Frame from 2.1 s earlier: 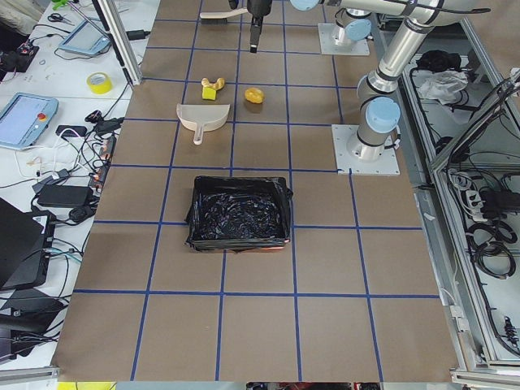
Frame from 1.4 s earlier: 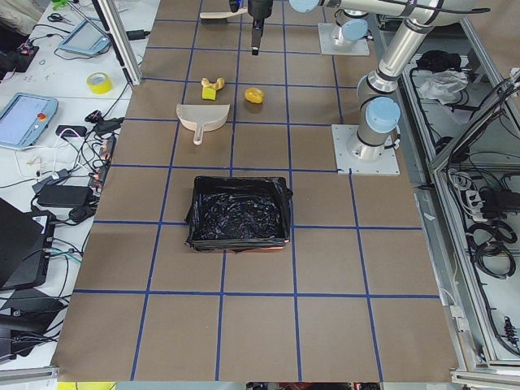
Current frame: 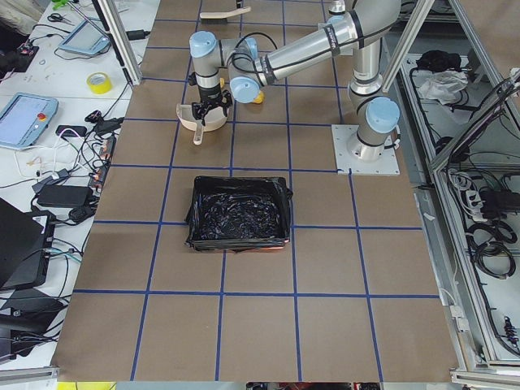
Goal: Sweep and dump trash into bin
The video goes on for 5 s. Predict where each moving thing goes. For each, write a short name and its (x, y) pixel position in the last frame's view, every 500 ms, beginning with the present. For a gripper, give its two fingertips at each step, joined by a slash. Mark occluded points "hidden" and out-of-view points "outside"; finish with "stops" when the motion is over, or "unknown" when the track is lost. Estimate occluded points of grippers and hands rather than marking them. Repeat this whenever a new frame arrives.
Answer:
beige hand brush: (222, 15) (222, 15) (222, 15) (222, 15) (222, 16) (221, 18) (219, 23) (218, 29) (223, 50) (226, 63) (227, 76)
left gripper: (201, 125)/(225, 115) (191, 130)/(216, 126) (182, 134)/(207, 136) (188, 135)/(203, 136) (191, 135)/(200, 135) stops
right gripper: (239, 10)/(239, 5) (240, 12)/(240, 7) (241, 15)/(241, 9) (241, 14)/(241, 9) (241, 13)/(241, 9) (240, 14)/(240, 10) (239, 22)/(239, 18) (237, 30)/(237, 26) (242, 51)/(242, 47) (244, 63)/(244, 59) (244, 76)/(244, 72)

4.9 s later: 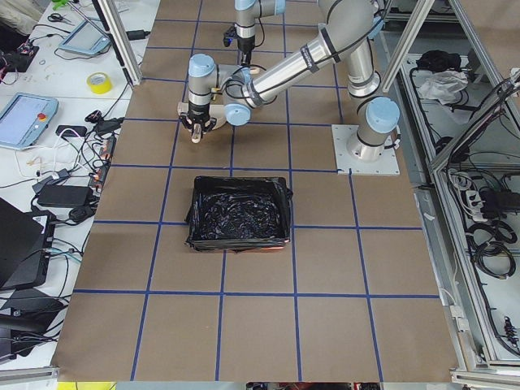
beige dustpan: (202, 117) (202, 116) (202, 116) (202, 116) (203, 115) (220, 117) (237, 118) (253, 119) (251, 120) stops
beige hand brush: (228, 73) (224, 86) hidden hidden hidden hidden hidden (270, 79) (268, 88) (266, 97) (264, 100)
yellow sponge piece: (209, 93) hidden hidden hidden hidden hidden hidden (245, 119) (242, 120) stops
orange potato-like lump: hidden hidden hidden hidden hidden hidden hidden (254, 96) (252, 100) (247, 105) (245, 108)
left gripper: (193, 134)/(201, 134) (193, 133)/(201, 133) (193, 133)/(201, 133) (193, 132)/(201, 132) (194, 132)/(203, 132) (212, 134)/(221, 134) (230, 135)/(239, 136) (248, 137)/(257, 138) (246, 138)/(255, 138) stops
right gripper: (245, 73)/(245, 69) (241, 86)/(241, 82) (240, 89)/(240, 85) (241, 85)/(241, 81) (243, 81)/(243, 77) (259, 81)/(259, 77) (275, 81)/(275, 77) (291, 81)/(291, 77) (289, 91)/(289, 87) (288, 99)/(288, 95) (287, 102)/(287, 98)

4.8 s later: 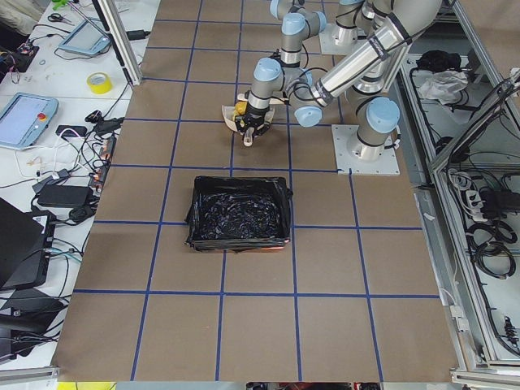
beige dustpan: (248, 120) (247, 120) (246, 120) (245, 119) (242, 116) (229, 112) (238, 157) (248, 203) (252, 222) (240, 220) (220, 196)
beige hand brush: (265, 101) (264, 99) (262, 97) (257, 89) (247, 74) (227, 38) (222, 20) (218, 3) (219, 9) (221, 13) (222, 14)
yellow sponge piece: (240, 120) (239, 120) (238, 120) (236, 118) (232, 115) (219, 116) (231, 160) (243, 205) (249, 219) (250, 230) (248, 234)
curved croissant piece: (243, 115) (242, 115) (242, 115) (240, 113) (237, 110) (225, 108) (236, 151) (249, 197) (248, 212) hidden hidden
orange potato-like lump: (245, 108) (245, 108) (245, 107) (244, 106) (241, 102) (228, 97) (239, 138) (252, 182) hidden hidden (245, 194)
left gripper: (244, 136)/(253, 137) (243, 136)/(252, 137) (242, 136)/(251, 137) (241, 135)/(250, 136) (239, 135)/(248, 136) (233, 140)/(242, 140) (248, 185)/(258, 184) (265, 232)/(275, 231) (251, 238)/(263, 238) (221, 217)/(235, 220) (196, 185)/(210, 189)
right gripper: (288, 103)/(288, 99) (287, 101)/(287, 97) (286, 99)/(286, 95) (280, 91)/(280, 87) (268, 76)/(268, 72) (246, 39)/(246, 35) (241, 20)/(241, 17) (236, 2)/(236, 0) (238, 9)/(238, 5) (239, 13)/(239, 9) (240, 14)/(240, 10)

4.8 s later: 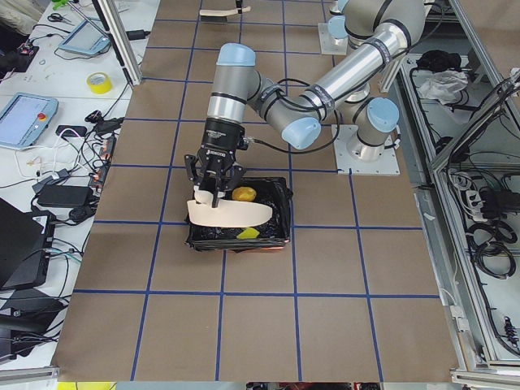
beige dustpan: (227, 212) (212, 178) (197, 143) (182, 109) (193, 113) (199, 115) (203, 116) stops
left gripper: (201, 197)/(215, 202) (190, 171)/(203, 175) (180, 145)/(191, 148) (170, 118)/(179, 122) (181, 132)/(190, 133) (187, 136)/(197, 137) (191, 135)/(203, 135) (200, 113)/(217, 111) (209, 90)/(231, 87) (221, 78)/(240, 73) (236, 72)/(245, 66)

